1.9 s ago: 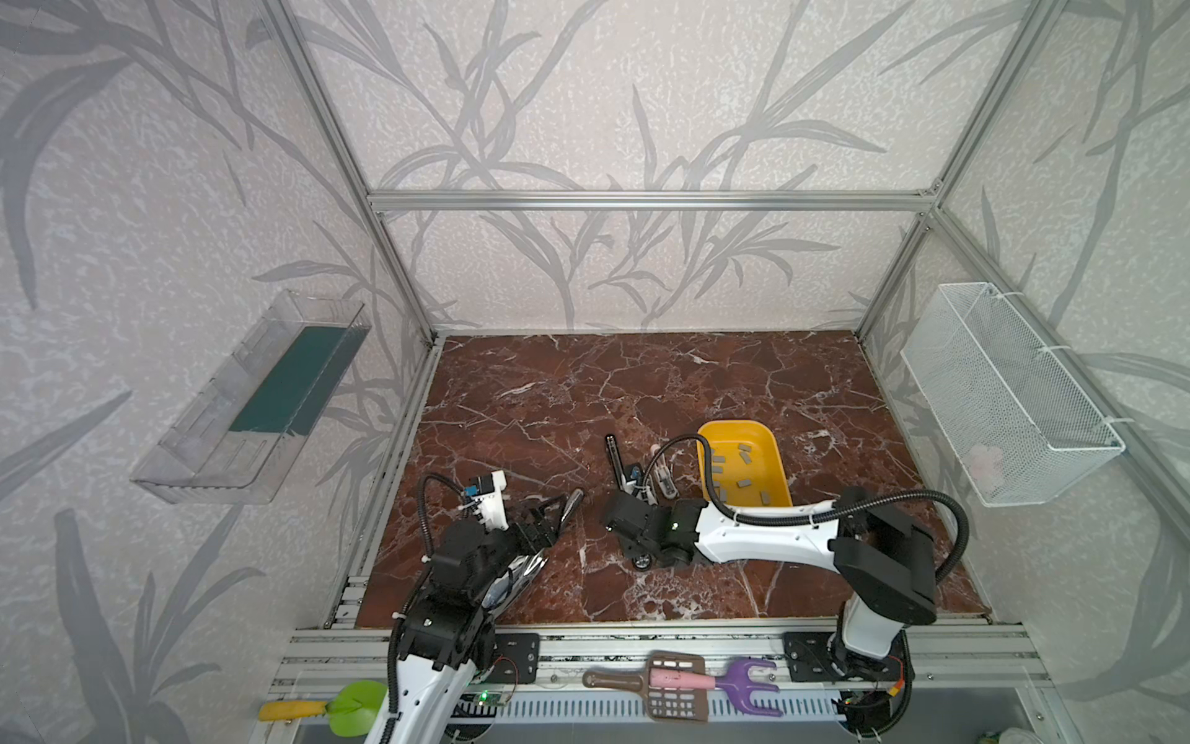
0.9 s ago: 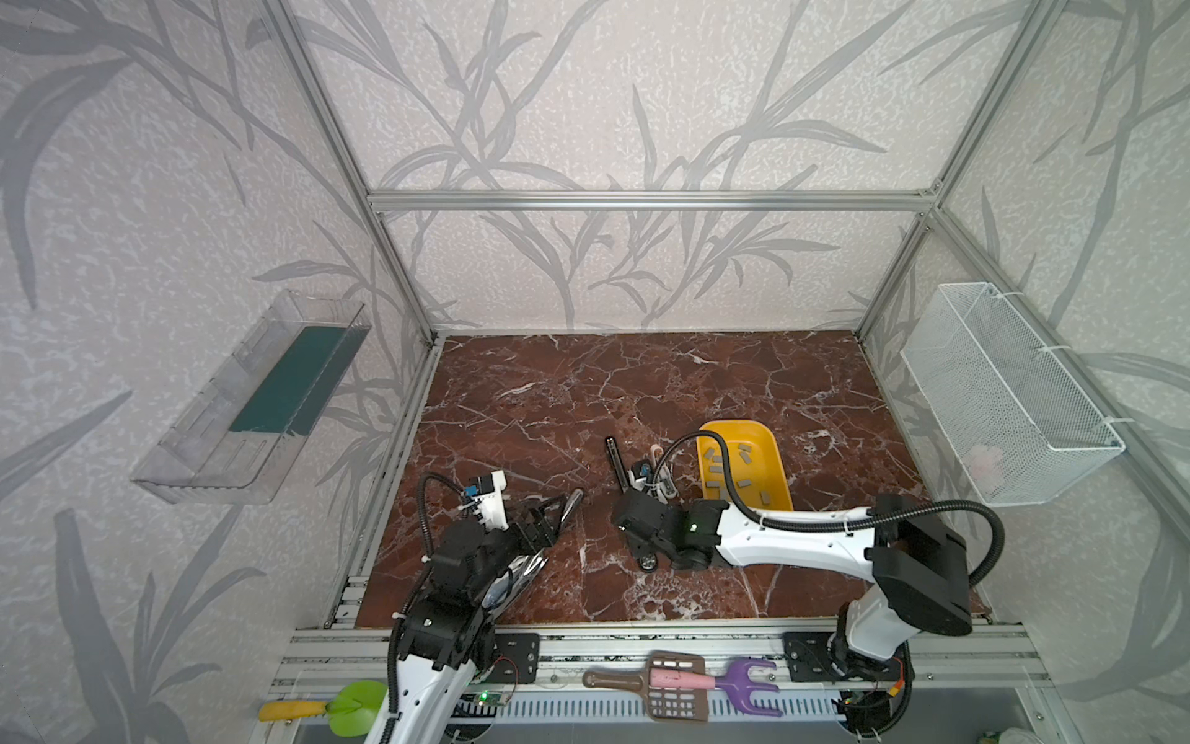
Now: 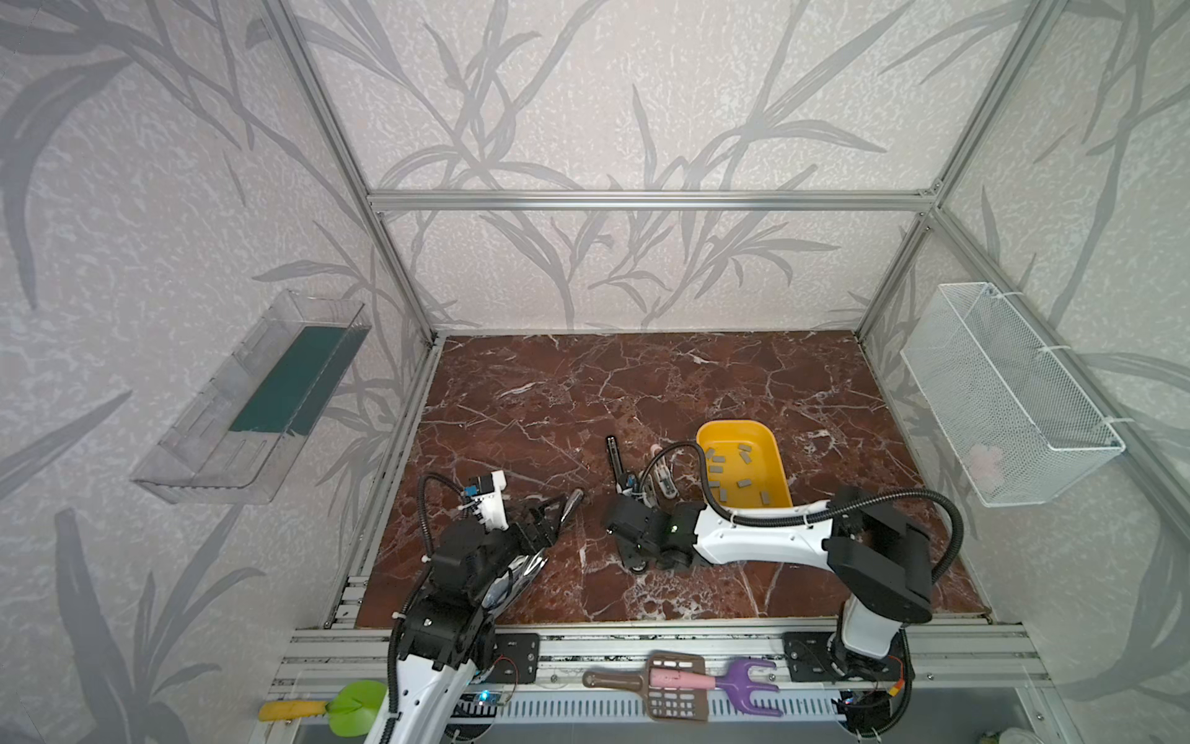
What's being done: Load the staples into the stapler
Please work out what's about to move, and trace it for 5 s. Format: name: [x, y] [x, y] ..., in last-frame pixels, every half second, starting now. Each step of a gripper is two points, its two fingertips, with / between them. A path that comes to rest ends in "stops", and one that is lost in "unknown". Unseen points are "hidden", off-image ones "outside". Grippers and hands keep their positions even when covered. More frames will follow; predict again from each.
left gripper: [563, 498]/[556, 526] [553, 480]/[547, 517] [559, 429]/[561, 460] [565, 417]/[567, 446] [565, 413]/[567, 444] [564, 409]/[566, 440] [564, 405]/[565, 437] [565, 405]/[565, 437] [567, 405]/[567, 437] [566, 410]/[566, 442] [560, 434]/[560, 466]
right gripper: [628, 545]/[628, 536] [649, 517]/[649, 508] [709, 477]/[714, 471] [728, 466]/[735, 462] [731, 463]/[739, 460] [733, 461]/[741, 459] [734, 459]/[743, 457] [733, 458]/[741, 456] [731, 456]/[738, 454] [727, 459]/[732, 457] [705, 475]/[710, 472]

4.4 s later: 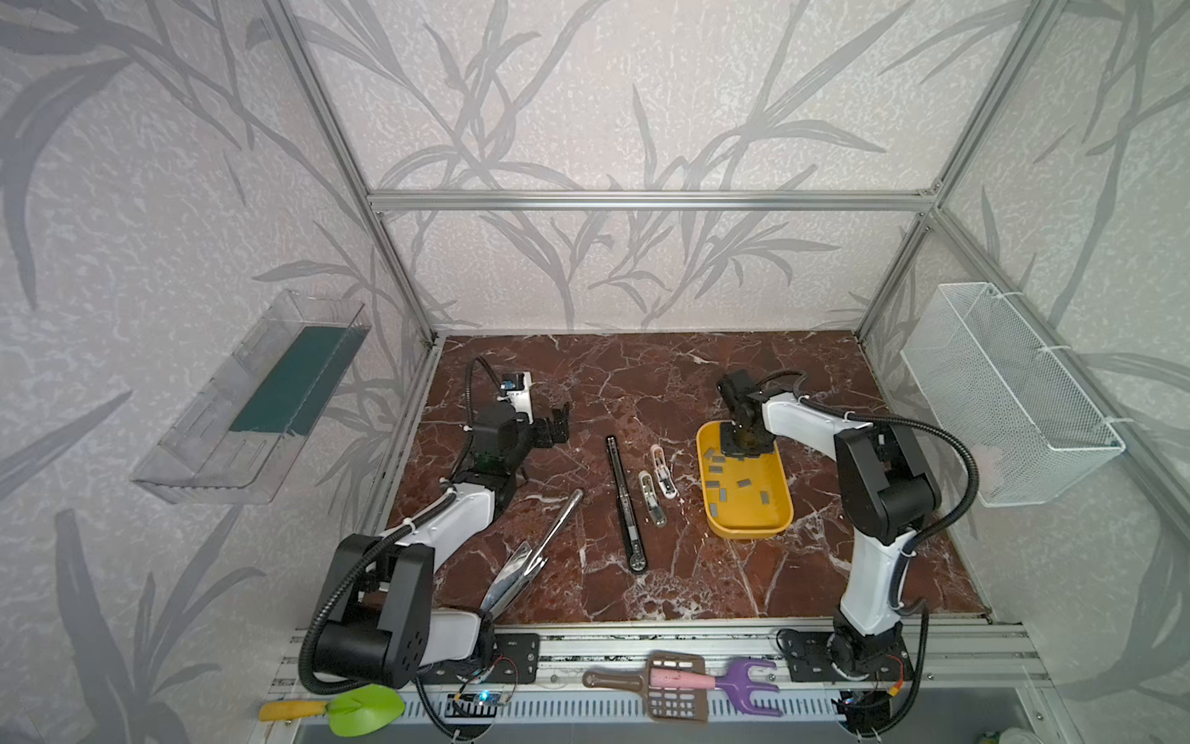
left gripper: [567, 405]/[567, 437] [562, 429]/[562, 461] [556, 453]/[556, 485] [550, 476]/[550, 510] [558, 482]/[556, 514] [566, 488]/[562, 518] stops
right gripper: [731, 456]/[736, 454] [710, 472]/[714, 469] [689, 488]/[692, 484] [667, 504]/[669, 498] [662, 516]/[663, 510] [656, 528]/[658, 522] [649, 527]/[651, 522] [644, 525]/[646, 519] stops

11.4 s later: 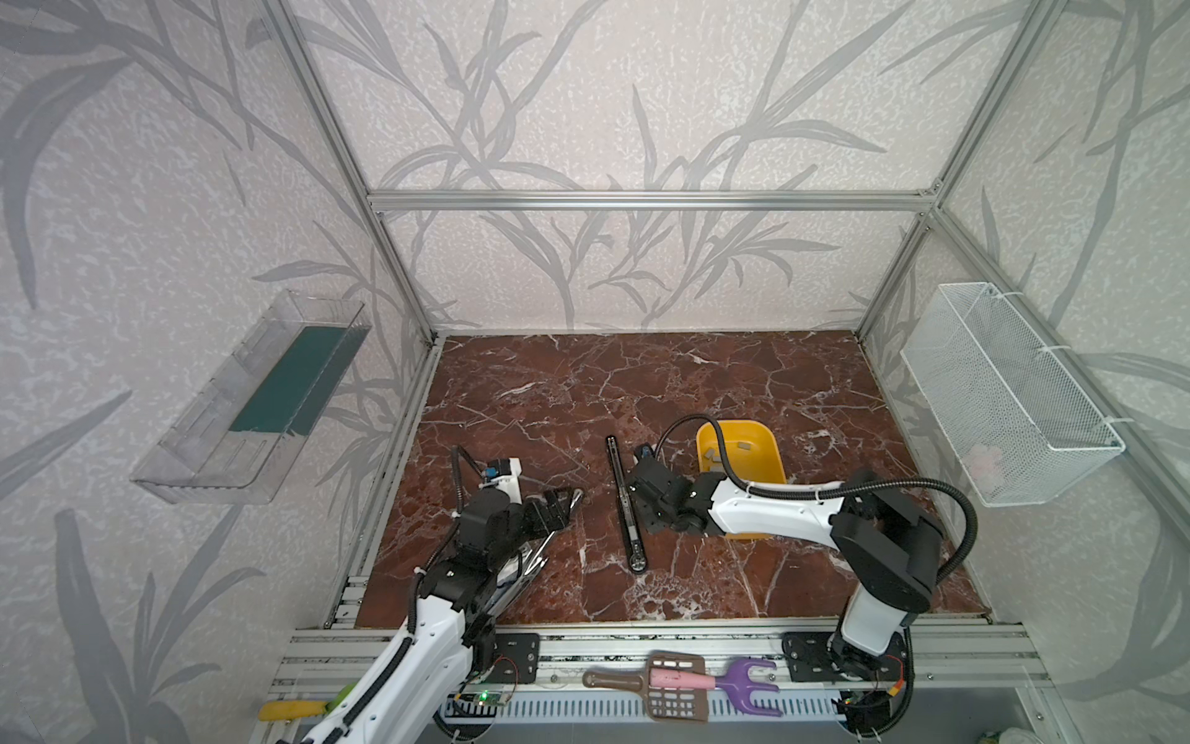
left gripper: [569, 489]/[565, 519] [569, 489]/[565, 519] [569, 489]/[565, 519] [569, 489]/[565, 519] [569, 489]/[565, 519] [569, 489]/[565, 519] [569, 489]/[565, 519] [580, 456]/[576, 485] [599, 400]/[595, 430] [593, 403]/[591, 432] [592, 394]/[589, 421]
right gripper: [649, 511]/[651, 506] [650, 514]/[652, 507] [653, 519]/[654, 511] [653, 521]/[655, 514] [654, 523]/[656, 515] [653, 518]/[654, 511] [656, 514]/[658, 507] [682, 505]/[685, 498] [721, 491]/[727, 485] stops

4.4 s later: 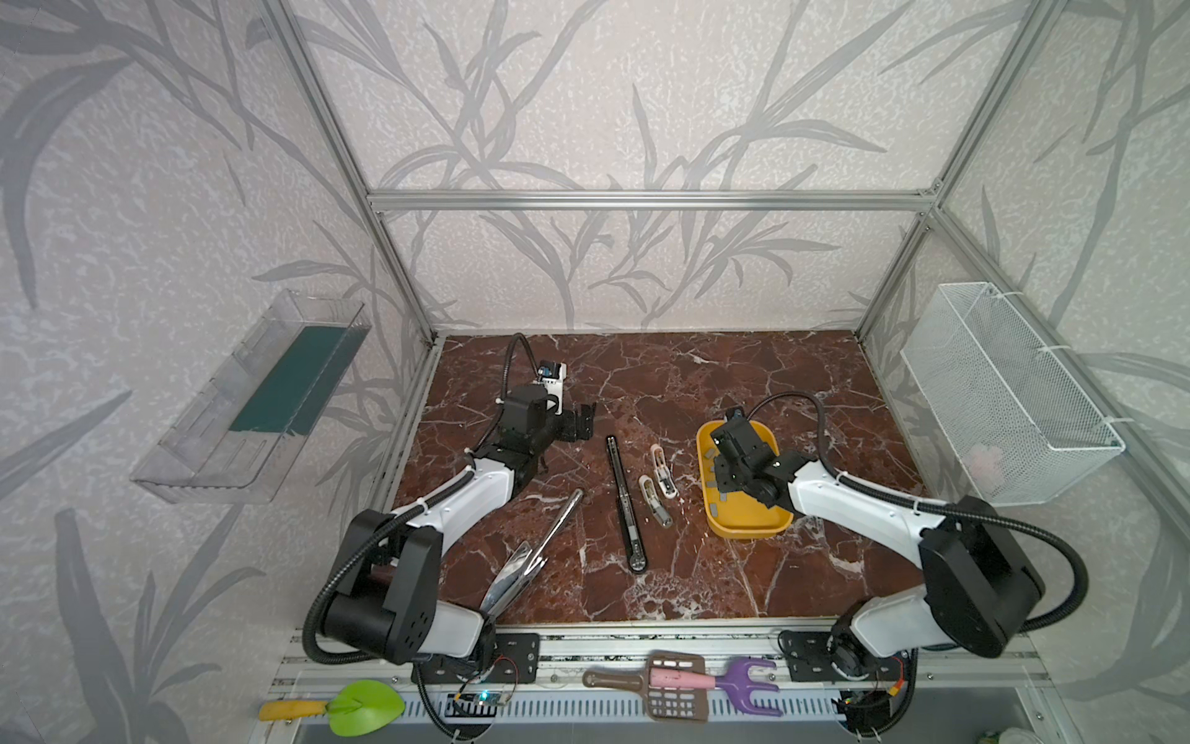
left gripper: [593, 405]/[591, 435] [592, 397]/[589, 424] [591, 389]/[588, 417] [591, 389]/[588, 417] [591, 389]/[587, 417] [589, 392]/[586, 420] [589, 393]/[586, 421] [588, 394]/[585, 422] [579, 402]/[576, 433] [573, 432]/[571, 465] [570, 464]/[569, 496]
right gripper: [720, 489]/[727, 484] [727, 490]/[733, 484] [732, 490]/[736, 483] [727, 484]/[731, 477] [730, 488]/[734, 481] [724, 482]/[728, 474] [719, 481]/[723, 474] [721, 482]/[724, 476] [729, 487]/[732, 481] [722, 498]/[723, 492] [695, 507]/[695, 501]

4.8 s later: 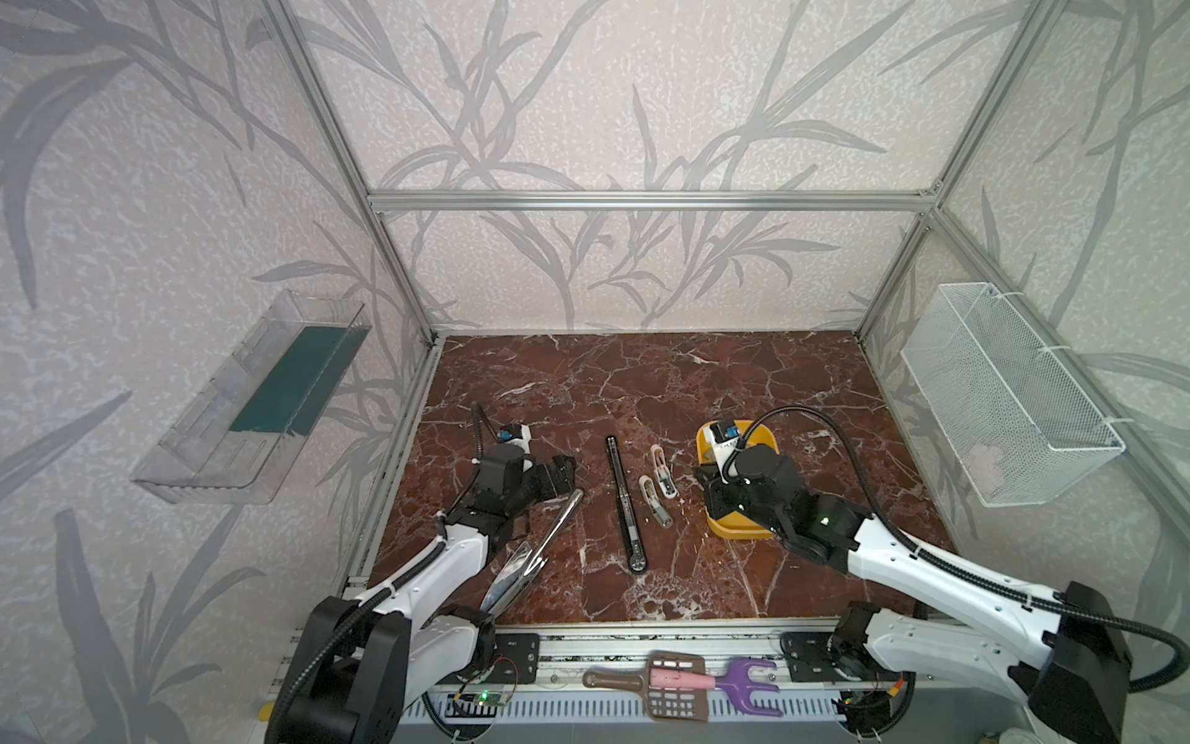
left gripper: [575, 458]/[573, 489] [564, 474]/[562, 505] stops
right gripper: [708, 508]/[708, 502] [676, 505]/[676, 499] stops

